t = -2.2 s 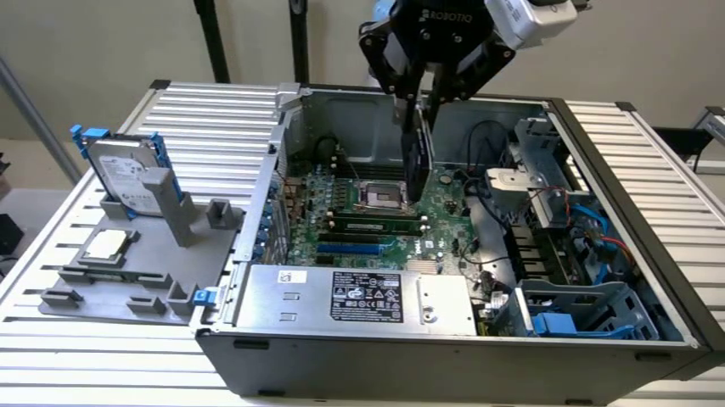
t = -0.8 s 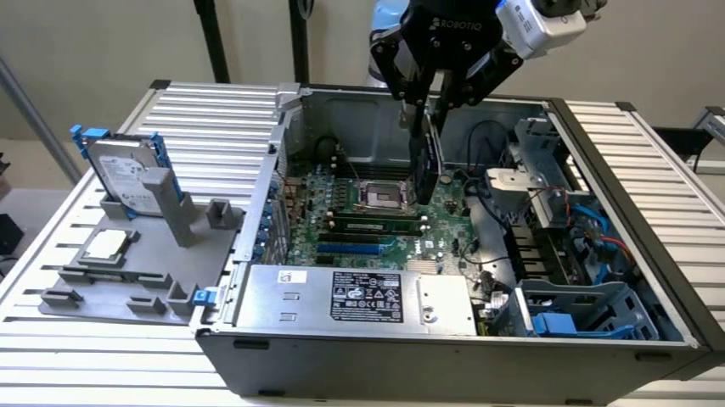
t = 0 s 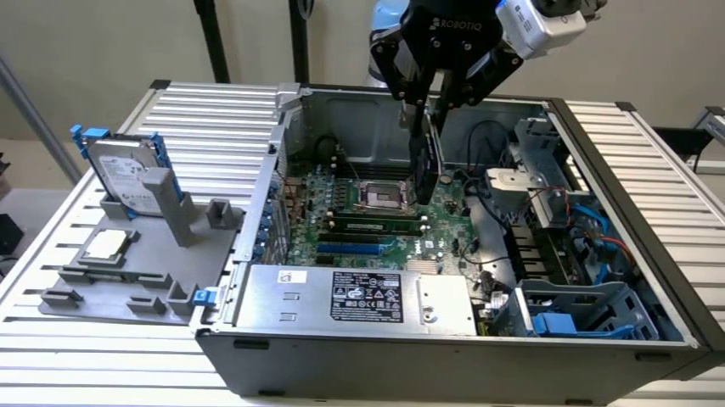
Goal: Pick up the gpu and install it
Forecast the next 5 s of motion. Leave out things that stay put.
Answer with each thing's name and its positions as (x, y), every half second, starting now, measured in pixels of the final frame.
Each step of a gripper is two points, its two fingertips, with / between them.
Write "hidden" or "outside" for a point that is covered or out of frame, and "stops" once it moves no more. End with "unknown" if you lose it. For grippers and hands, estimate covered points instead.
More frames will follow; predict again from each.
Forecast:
gripper: (432, 131)/(415, 130) (431, 131)/(415, 130) (431, 131)/(415, 132) (430, 133)/(415, 134) (430, 135)/(415, 137) (429, 137)/(415, 140) (430, 139)/(417, 143) (430, 142)/(418, 147) (430, 145)/(419, 151) (429, 148)/(419, 155) (429, 152)/(420, 159)

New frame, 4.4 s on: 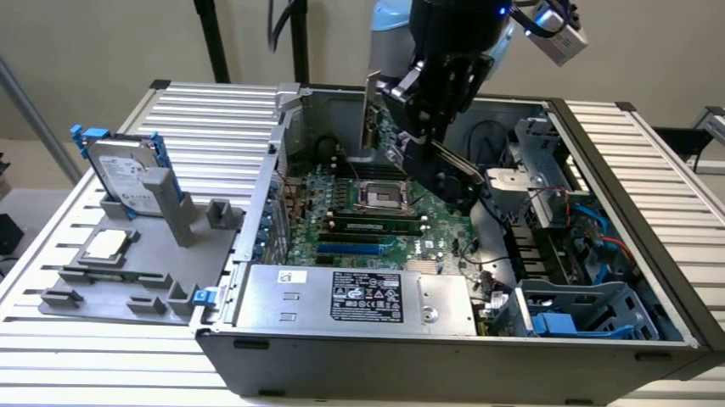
graphics card with black cooler: (423, 161) (421, 163) (420, 166) (418, 167) (417, 169) (416, 169) (415, 170) (415, 171) (405, 175) (393, 180) (378, 185)
gripper: (429, 148)/(419, 154) (429, 151)/(420, 158) (428, 154)/(420, 162) (427, 157)/(421, 165) (426, 158)/(421, 167) (425, 159)/(421, 168) (424, 160)/(422, 170) (422, 161)/(422, 171) (415, 164)/(414, 174) (398, 169)/(397, 179) (386, 176)/(385, 186)

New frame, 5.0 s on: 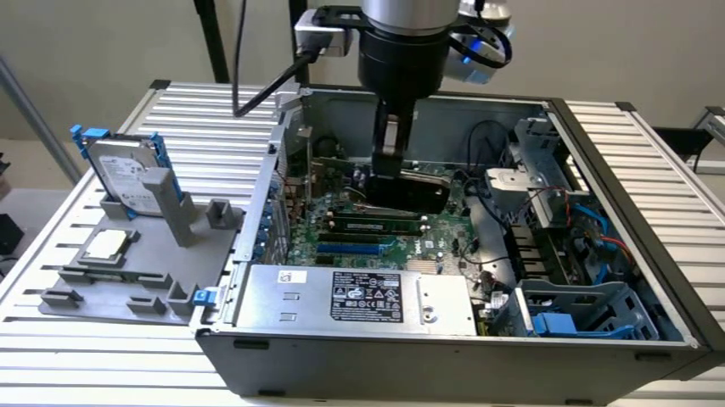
graphics card with black cooler: (378, 185) (370, 191) (361, 198) (354, 203) (353, 207) (352, 212) (352, 215) (351, 218) (349, 220) stops
gripper: (386, 176)/(385, 186) (377, 183)/(376, 193) (368, 190)/(366, 200) (361, 193)/(360, 204) (361, 197)/(359, 207) (360, 202)/(359, 212) (359, 206)/(359, 216) (358, 210)/(358, 221) (357, 212)/(357, 223) stops

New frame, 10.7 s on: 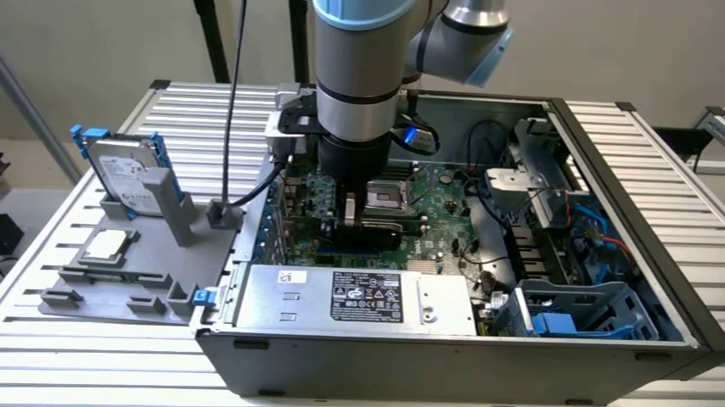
gripper: (349, 225)/(349, 235) (349, 226)/(348, 236) (348, 229)/(348, 239) (348, 231)/(348, 241) (348, 231)/(348, 240) (348, 226)/(347, 241) (348, 217)/(347, 232) (348, 211)/(348, 223) (343, 216)/(343, 217) (332, 216)/(332, 216) (323, 215)/(323, 216)

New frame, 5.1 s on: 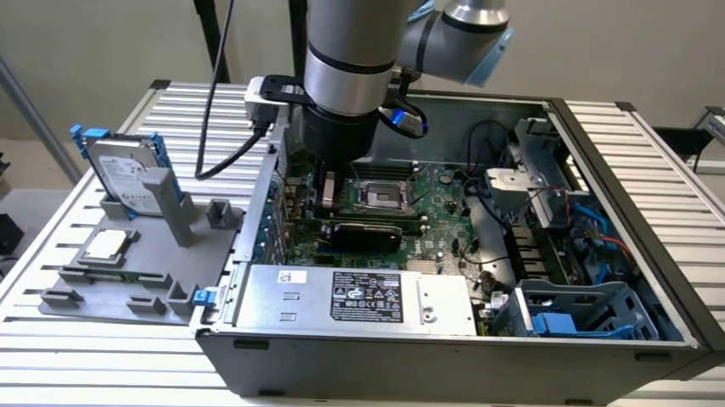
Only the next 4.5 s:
gripper: (322, 215)/(322, 215) (317, 214)/(317, 215) (312, 214)/(312, 214) (308, 212)/(308, 213) (304, 211)/(304, 211) (300, 209)/(300, 210) (295, 208)/(295, 209) stops

